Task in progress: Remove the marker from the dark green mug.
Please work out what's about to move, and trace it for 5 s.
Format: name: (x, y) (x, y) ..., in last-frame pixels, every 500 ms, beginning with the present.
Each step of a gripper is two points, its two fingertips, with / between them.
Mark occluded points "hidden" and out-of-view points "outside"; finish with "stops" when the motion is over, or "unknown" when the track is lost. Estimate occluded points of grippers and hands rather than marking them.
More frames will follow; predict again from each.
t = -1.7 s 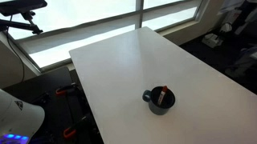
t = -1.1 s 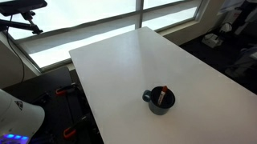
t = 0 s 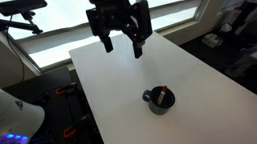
gripper: (139, 55)/(112, 51) (139, 54)/(112, 50) (146, 61)/(120, 57) (158, 84)/(135, 76) (171, 94)/(148, 84) (172, 93)/(152, 82) (178, 93)/(157, 82) (173, 94)/(157, 85) (170, 97)/(157, 88) (165, 103)/(153, 95) (165, 103)/(152, 94)

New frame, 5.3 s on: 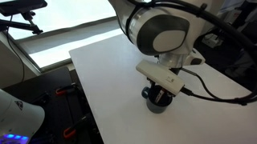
white marker with red cap: (160, 95) (160, 95) (161, 95) (161, 95) (161, 96) (160, 95) (157, 86) (153, 77) (144, 70) (129, 73) (117, 83)
gripper: (166, 97)/(153, 89) (165, 93)/(153, 86) (173, 94)/(160, 85) (172, 94)/(161, 86) (167, 92)/(163, 89) (166, 92)/(163, 90) (167, 87)/(164, 84) (163, 72)/(159, 70) (153, 60)/(150, 58) (135, 66)/(132, 64) (122, 77)/(119, 75)

